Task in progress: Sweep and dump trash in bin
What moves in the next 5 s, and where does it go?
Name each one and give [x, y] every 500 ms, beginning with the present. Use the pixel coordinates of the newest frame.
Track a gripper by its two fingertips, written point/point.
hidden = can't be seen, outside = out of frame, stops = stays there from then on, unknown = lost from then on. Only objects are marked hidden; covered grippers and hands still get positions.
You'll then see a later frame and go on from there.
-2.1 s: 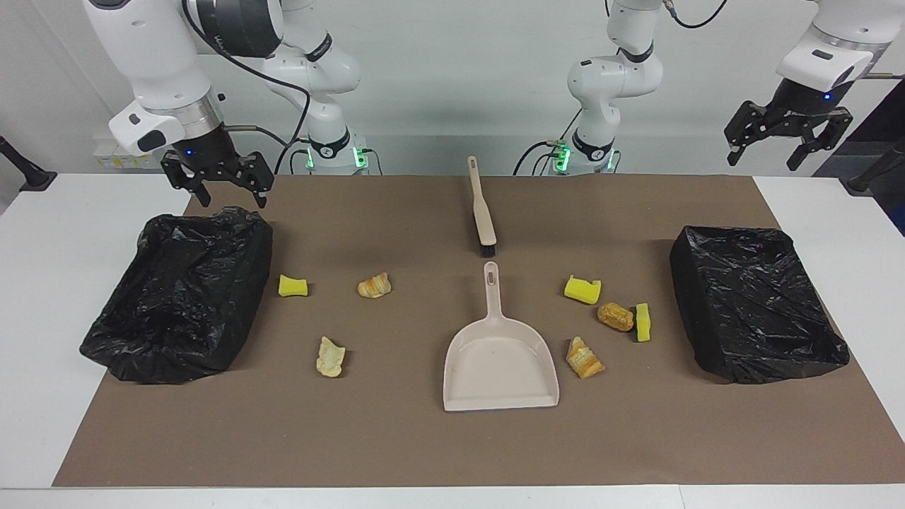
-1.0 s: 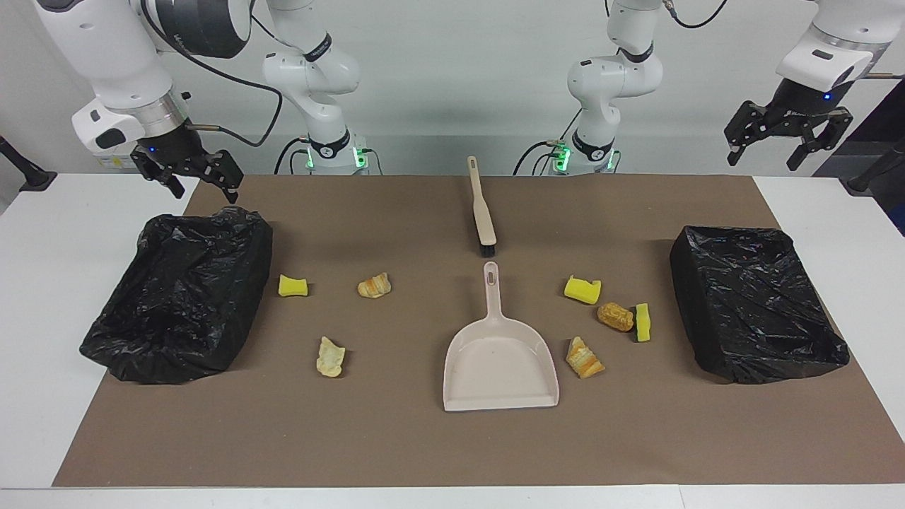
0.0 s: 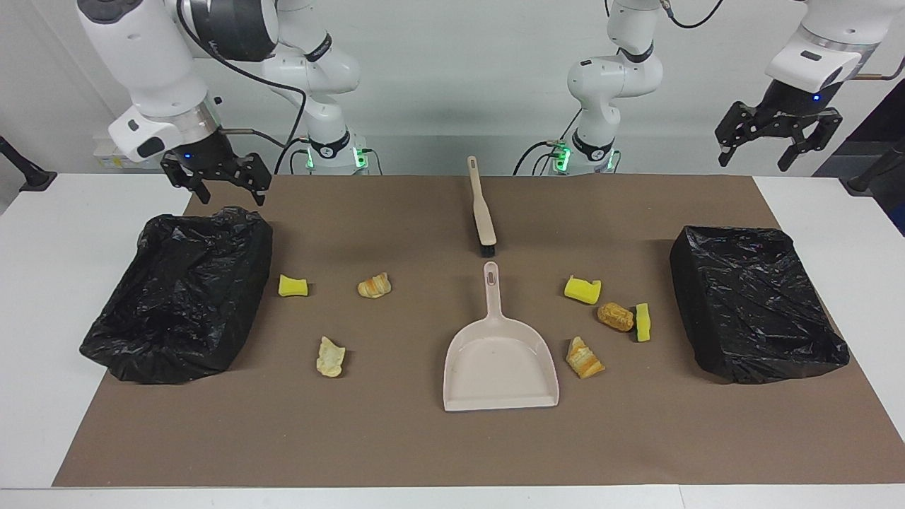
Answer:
beige hand brush: [482, 212] [482, 212] [482, 212] [482, 212] [482, 212] [482, 212] hidden [565, 228] [641, 245] [681, 280] [667, 298]
robot's left gripper: [726, 163]/[781, 166] [644, 158]/[695, 162] [535, 154]/[578, 156] [479, 161]/[516, 161] [463, 178]/[495, 176] [467, 182]/[483, 180] [483, 185]/[492, 184] [541, 190]/[551, 189] [619, 206]/[630, 204] [651, 243]/[661, 241] [642, 260]/[652, 259]
robot's right gripper: [209, 201]/[260, 202] [227, 222]/[278, 220] [242, 252]/[295, 245] [279, 282]/[329, 272] [326, 287]/[374, 281] [422, 284]/[466, 283] [456, 296]/[495, 297] [471, 290]/[505, 290] [484, 290]/[497, 290] [478, 286]/[492, 285] [450, 279]/[462, 273]

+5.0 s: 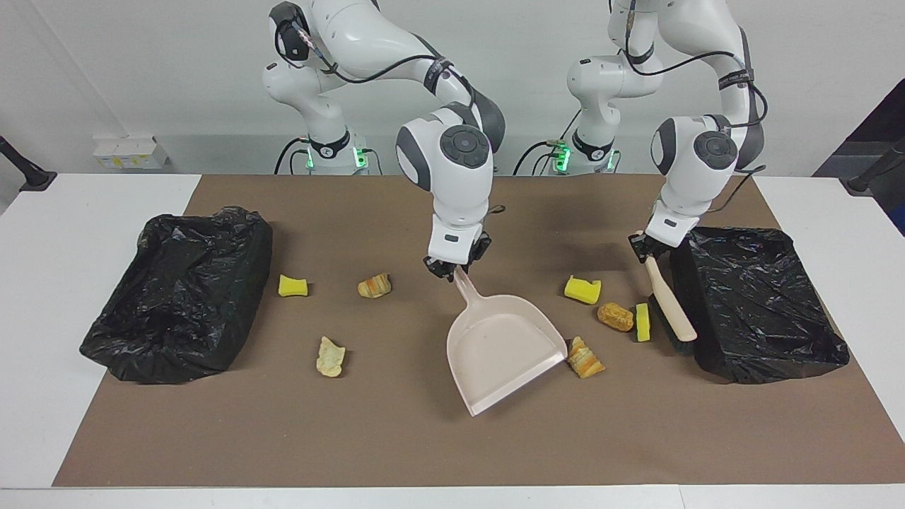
beige dustpan: [502, 344] [490, 313] [470, 297] [461, 292] [462, 291] stops
beige hand brush: [667, 298] [640, 295] [610, 291] [605, 291] [598, 289] [571, 279] [530, 264] [550, 269] [605, 286] [617, 288] [606, 286]
yellow sponge chunk: [583, 290] [580, 287] [575, 283] [574, 283] [568, 280] [545, 269] [514, 254] stops
yellow and green sponge strip: [642, 322] [625, 321] [599, 318] [595, 317] [588, 314] [561, 305] [520, 290] [505, 286] stops
brown bread roll: [615, 317] [600, 314] [575, 309] [571, 308] [567, 307] [545, 302] [506, 292] [490, 288] stops
robot's left gripper: [642, 260]/[652, 259] [620, 260]/[630, 258] [584, 255]/[594, 254] [584, 255]/[594, 253] [584, 254]/[594, 253] [549, 243]/[559, 242] [514, 227]/[523, 227] [516, 225]/[526, 224] [586, 246]/[596, 245] [604, 249]/[614, 248] [590, 250]/[600, 250]
robot's right gripper: [451, 279]/[463, 273] [430, 269]/[438, 259] [407, 284]/[410, 272] stops

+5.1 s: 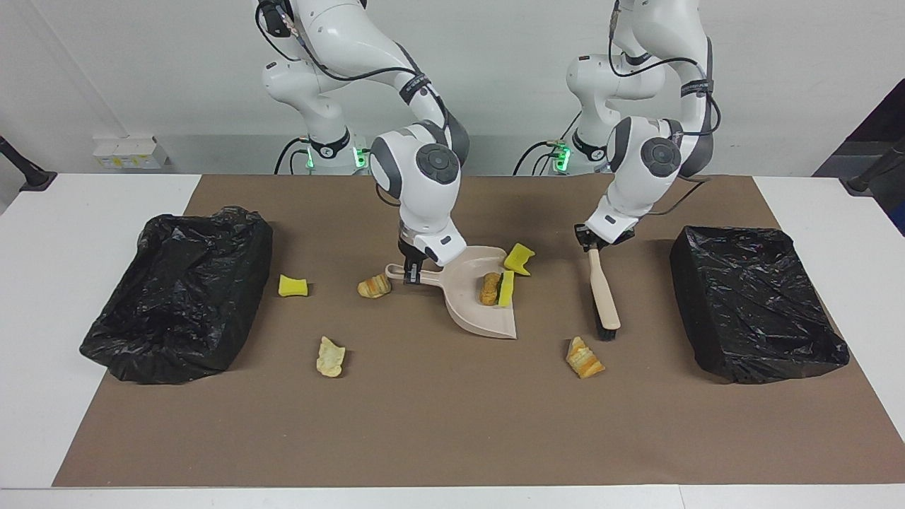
beige hand brush: [601, 286] [565, 277] [535, 268] [543, 269] [599, 301] [641, 331] [645, 334] [593, 314] [542, 290] [525, 276] [550, 272]
yellow and green sponge strip: [506, 288] [506, 288] [506, 289] [505, 292] [505, 294] [505, 294] [505, 294] [505, 294] [489, 292] [469, 290] [468, 290]
striped croissant piece: [584, 358] [584, 358] [584, 358] [584, 358] [584, 358] [584, 358] [584, 358] [555, 341] [507, 322] [479, 316] [479, 317]
robot's left gripper: [586, 250]/[596, 250] [568, 245]/[578, 246] [525, 228]/[534, 230] [535, 228]/[545, 230] [591, 262]/[602, 263] [640, 292]/[650, 294] [654, 295]/[665, 298] [600, 279]/[610, 283] [544, 250]/[554, 254] [525, 236]/[535, 238] [541, 232]/[551, 233]

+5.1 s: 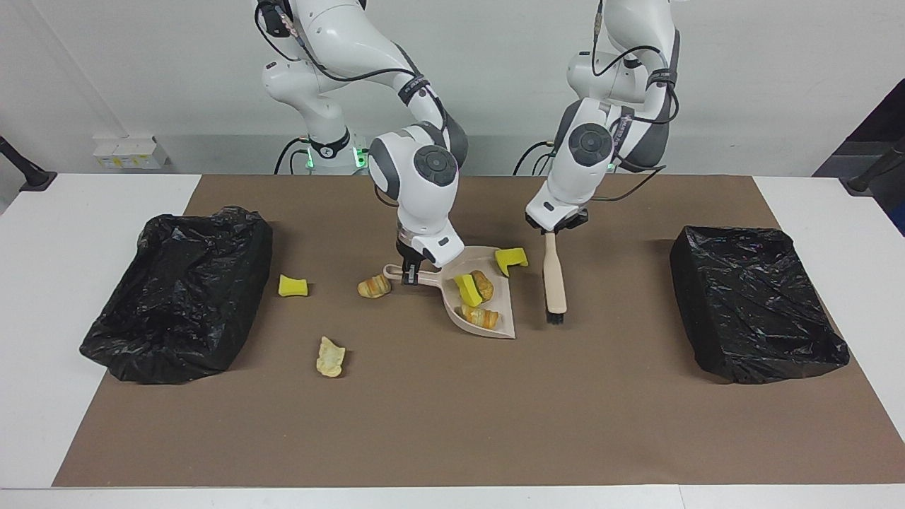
beige dustpan: [465, 288] [456, 288] [450, 280] [450, 277] [455, 274] [450, 274] [438, 272] [415, 267] [367, 271] [303, 275] [230, 263]
beige hand brush: [553, 271] [588, 260] [598, 238] [559, 231] [513, 239] [493, 243] [489, 236] [484, 221] [482, 215] stops
yellow sponge chunk: [511, 259] [499, 259] [485, 254] [488, 250] [498, 247] [493, 245] [466, 239] [429, 232] [388, 236] [331, 241] [265, 230]
yellow and green sponge strip: [468, 290] [458, 289] [450, 281] [450, 279] [453, 279] [442, 282] [426, 281] [403, 275] [356, 276] [289, 275] [215, 259]
brown bread roll: [481, 286] [472, 284] [461, 275] [462, 271] [467, 269] [456, 271] [436, 268] [414, 263] [369, 264] [306, 264] [234, 251]
striped croissant piece: [479, 317] [472, 315] [467, 306] [468, 304] [472, 305] [462, 308] [446, 306] [423, 301] [374, 305] [301, 308] [223, 294]
robot's left gripper: [544, 232]/[554, 232] [574, 220]/[584, 219] [580, 200]/[589, 198] [528, 199]/[537, 196] [487, 214]/[496, 213] [463, 214]/[472, 213] [473, 202]/[482, 201] [464, 185]/[473, 184] stops
robot's right gripper: [406, 284]/[407, 273] [393, 289]/[394, 277] [389, 291]/[386, 279] [388, 291]/[386, 279] [390, 292]/[389, 280] [380, 297]/[380, 284] [374, 299]/[375, 286] [338, 293]/[338, 280] [291, 287]/[294, 273] [217, 272]/[223, 258] [143, 244]/[152, 231]

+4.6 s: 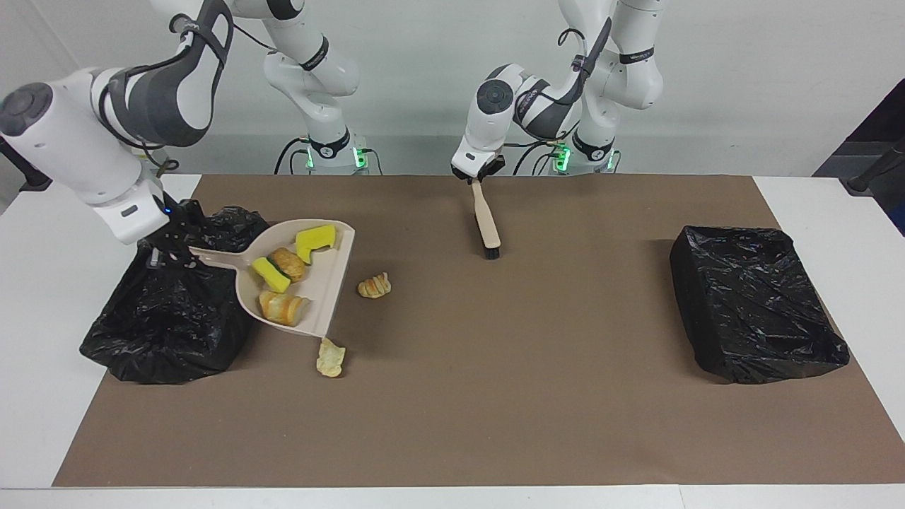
beige dustpan: [286, 276] [213, 259] [156, 265] [119, 254] [86, 244] [62, 234] [51, 221] [51, 216] [52, 216] [64, 218] [148, 241]
yellow sponge chunk: [315, 242] [249, 227] [196, 238] [195, 241] [192, 242] [188, 242] [188, 242] [188, 242] [188, 242] [188, 242] hidden
yellow and green sponge strip: [271, 274] [197, 254] [144, 260] [175, 270] [208, 281] [215, 284] stops
brown bread roll: [288, 264] [217, 246] [165, 254] [173, 262] [170, 269] [165, 271] [165, 271] [165, 271] [165, 271] [165, 271] hidden
striped croissant piece: [281, 308] [204, 289] [150, 295] [158, 300] [165, 315] [164, 324] stops
robot's left gripper: [468, 182]/[476, 181] [465, 179]/[474, 178] [462, 177]/[471, 176] [457, 178]/[479, 177] [481, 209]/[517, 209] [569, 221]/[616, 223] [657, 188]/[714, 189] [670, 168]/[727, 170] [690, 167]/[746, 166] stops
robot's right gripper: [201, 268]/[208, 254] [123, 238]/[133, 225] [50, 233]/[61, 220] [3, 213]/[14, 200] outside outside outside outside outside outside [54, 205]/[60, 191]

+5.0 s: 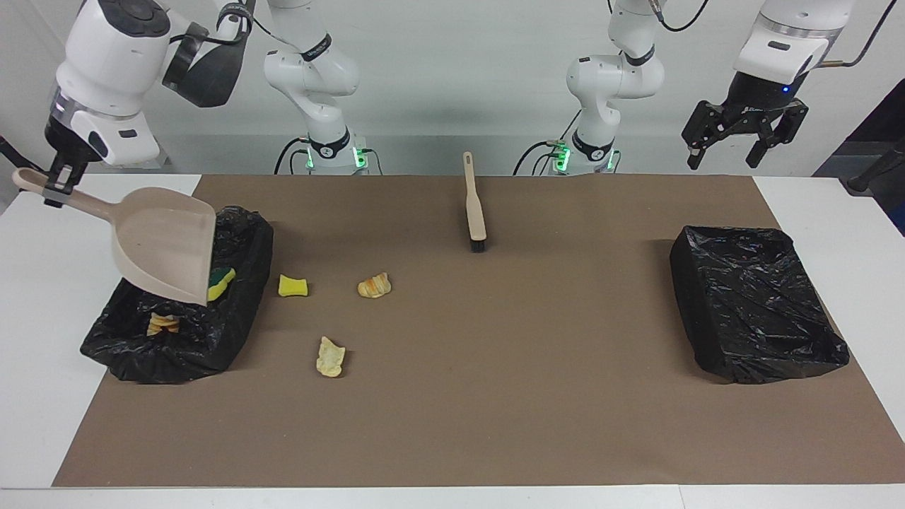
beige dustpan: [146, 240] [212, 259] [283, 279] [349, 296] [405, 306] [450, 317] [470, 313] [480, 328] stops
robot's left gripper: [696, 166]/[751, 164] [696, 166]/[751, 164] [696, 166]/[750, 164] [696, 166]/[750, 163] [696, 166]/[750, 163] [696, 166]/[750, 163] [696, 166]/[750, 163] [695, 165]/[749, 163] [688, 166]/[743, 165] [647, 217]/[701, 219] [553, 274]/[602, 278]
robot's right gripper: [51, 204]/[58, 190] [125, 232]/[131, 219] [204, 257]/[211, 245] [267, 259]/[276, 248] [334, 259]/[344, 250] [389, 262]/[400, 255] [434, 250]/[447, 246] [476, 263]/[489, 263] [466, 266]/[500, 266] [462, 206]/[500, 204] [459, 178]/[492, 175]

